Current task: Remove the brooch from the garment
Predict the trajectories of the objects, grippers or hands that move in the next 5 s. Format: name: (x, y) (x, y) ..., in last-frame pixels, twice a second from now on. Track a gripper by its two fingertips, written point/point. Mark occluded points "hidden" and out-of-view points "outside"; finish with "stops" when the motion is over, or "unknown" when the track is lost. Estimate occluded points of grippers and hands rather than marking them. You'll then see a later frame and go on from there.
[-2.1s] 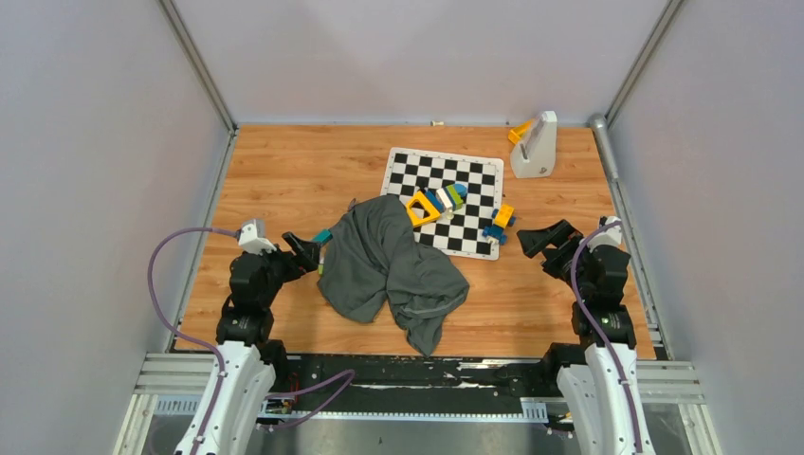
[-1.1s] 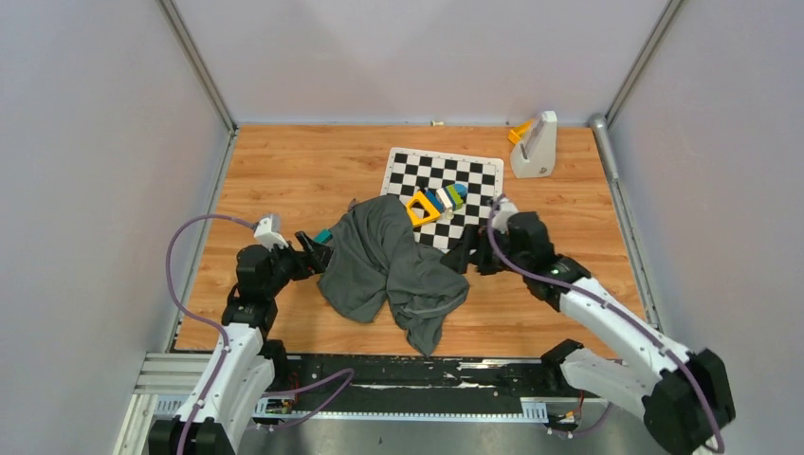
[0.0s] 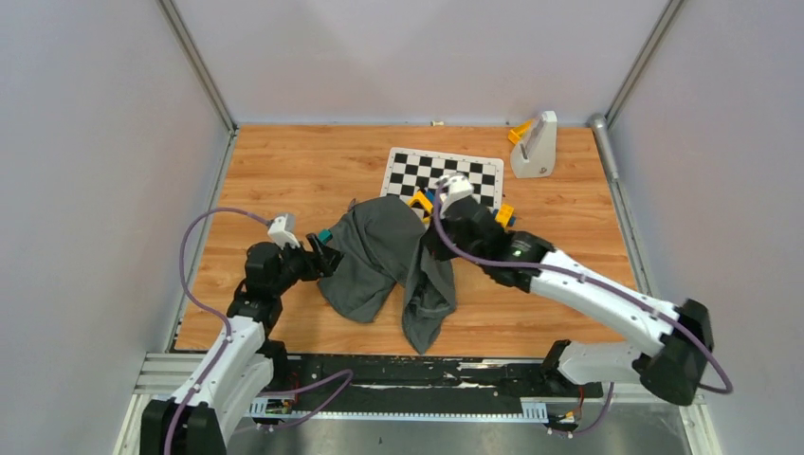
dark grey garment: (388, 263) (415, 249) (433, 242) (439, 229) (446, 217) (433, 192) (422, 185) (417, 205) (413, 263) (410, 272) (407, 274)
robot's left gripper: (323, 255)/(344, 252) (346, 257)/(370, 262) (357, 294)/(382, 303) (369, 302)/(369, 302) (331, 209)/(331, 209) (290, 179)/(290, 179) (300, 169)/(300, 169) (311, 220)/(311, 220) (360, 320)/(362, 320) (359, 255)/(387, 260) (380, 246)/(400, 253)
robot's right gripper: (425, 239)/(426, 239) (501, 199)/(502, 199) (504, 199)/(505, 199) (510, 198)/(511, 198) (536, 140)/(537, 140) (527, 143)/(528, 144) (505, 153)/(506, 154) (512, 180)/(513, 181) (497, 250)/(498, 251) (468, 241)/(487, 244) (437, 243)/(453, 244)

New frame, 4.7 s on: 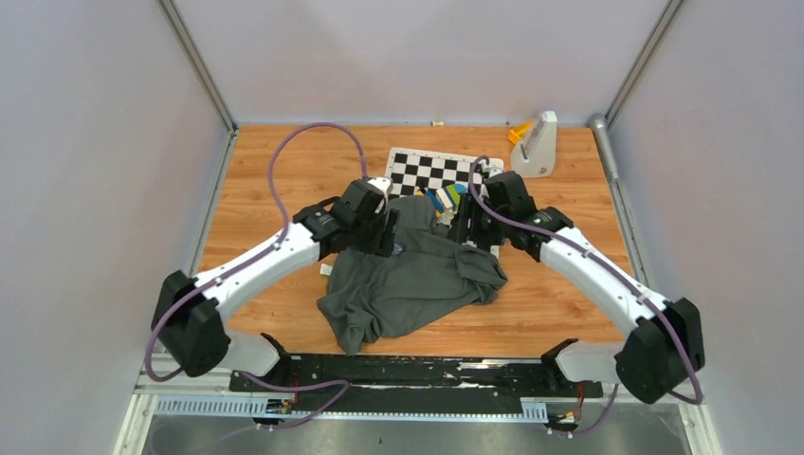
robot's left gripper: (368, 242)/(393, 248) (386, 240)/(406, 248) (392, 243)/(410, 250) (393, 245)/(408, 251) (397, 250)/(398, 250) (389, 240)/(389, 240) (387, 238)/(405, 245) (394, 247)/(412, 255) (385, 247)/(387, 248) (379, 252)/(398, 259) (384, 260)/(394, 265)
robot's right gripper: (451, 235)/(469, 237) (432, 247)/(449, 248) (434, 256)/(451, 258) (439, 269)/(440, 269) (437, 264)/(438, 264) stops

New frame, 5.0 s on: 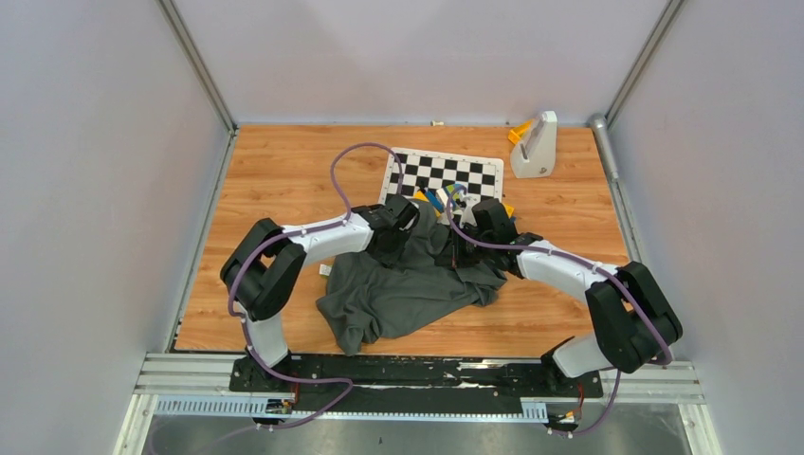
round blue and white brooch: hidden (394, 256) hidden hidden hidden (393, 246) (398, 248) (401, 233) (404, 214) (410, 197) (415, 193)
robot's left gripper: (384, 260)/(393, 263) (382, 251)/(382, 251) (384, 252)/(403, 260) (393, 252)/(399, 254) (390, 250)/(390, 250) (389, 246)/(389, 246) (396, 251)/(396, 251) (397, 237)/(397, 237) (396, 214)/(396, 214) (409, 200)/(409, 200) (408, 196)/(408, 196)
robot's right gripper: (436, 262)/(437, 262) (436, 262)/(436, 262) (436, 262)/(436, 262) (436, 262)/(436, 262) (436, 263)/(437, 263) (435, 256)/(436, 256) (448, 251)/(449, 252) (416, 277)/(417, 277) (417, 265)/(425, 261) (432, 218)/(442, 217) (425, 204)/(427, 205)

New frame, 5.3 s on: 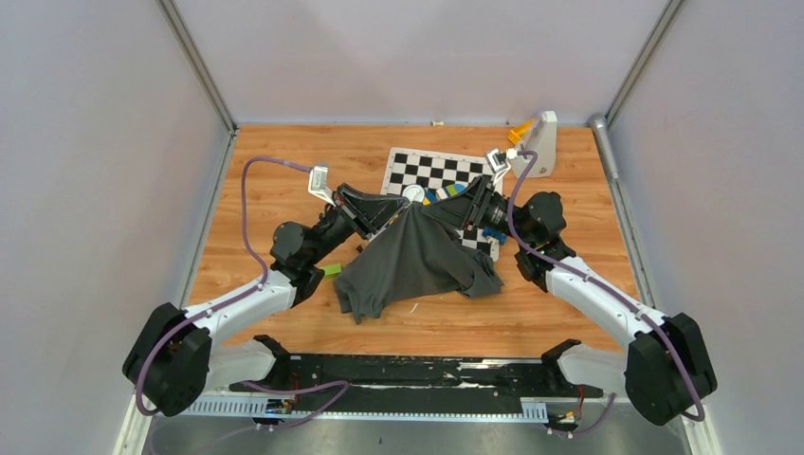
round blue and white brooch: (413, 194) (417, 196) (418, 199) (418, 199) (418, 203) (417, 219) (415, 214) (409, 215) (402, 221) stops
robot's left gripper: (407, 198)/(407, 198) (411, 200)/(411, 200) (413, 204)/(413, 204) (415, 204)/(415, 204) (415, 208)/(415, 208) (414, 218)/(414, 218) (410, 217)/(410, 217) (404, 216)/(404, 216) (399, 223)/(399, 223) stops
robot's right gripper: (421, 207)/(423, 206) (418, 204)/(419, 203) (418, 202)/(419, 202) (417, 202)/(417, 202) (416, 206)/(417, 206) (418, 215)/(421, 212) (421, 221)/(427, 216) (409, 241)/(413, 237) (416, 226)/(417, 226) (445, 199)/(460, 203) (428, 224)/(434, 221)

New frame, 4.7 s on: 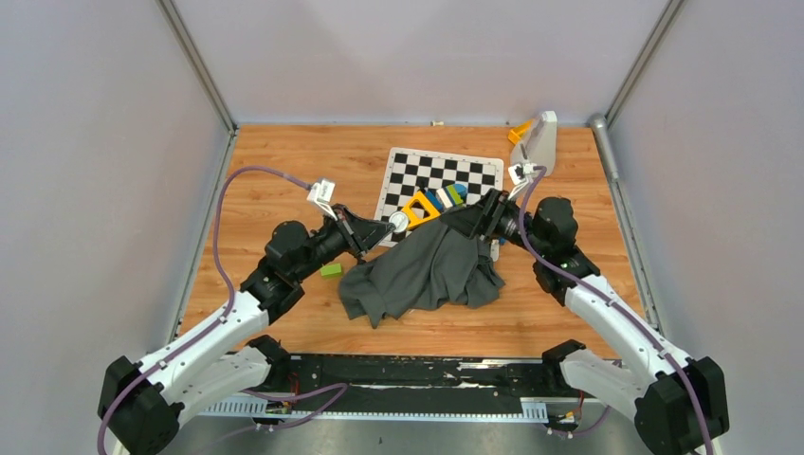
robot's right gripper: (440, 216)/(452, 216) (412, 226)/(417, 224) (404, 219)/(406, 218) (403, 216)/(404, 216) (401, 214)/(402, 214) (400, 215)/(401, 215) (400, 214)/(401, 215) (399, 216)/(402, 217) (405, 210)/(411, 211) (404, 219)/(405, 218) (403, 220)/(404, 220)

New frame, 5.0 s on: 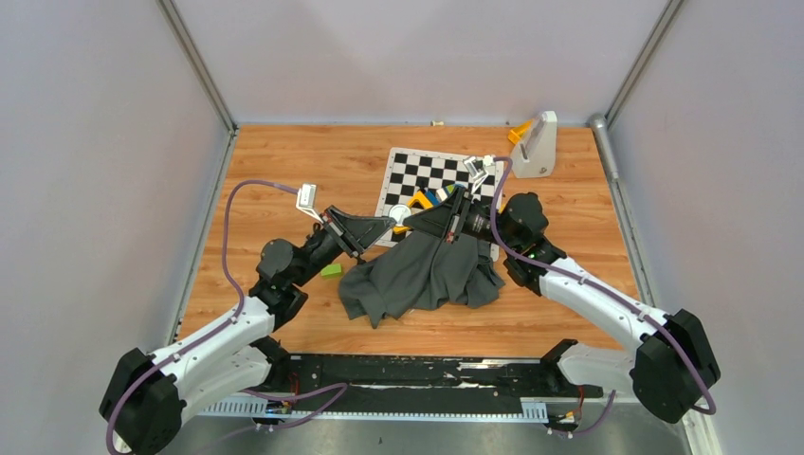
round blue and white brooch: (400, 215) (408, 227) (411, 233) (410, 234) (409, 232) (408, 231) (408, 230) (408, 229) (407, 229) (405, 230) (401, 234)
robot's right gripper: (404, 220)/(404, 220) (417, 232)/(417, 232) (418, 239)/(418, 239) (414, 239)/(415, 239) (413, 238)/(416, 236) (408, 238)/(411, 236) (406, 237)/(410, 235) (404, 237)/(408, 233) stops

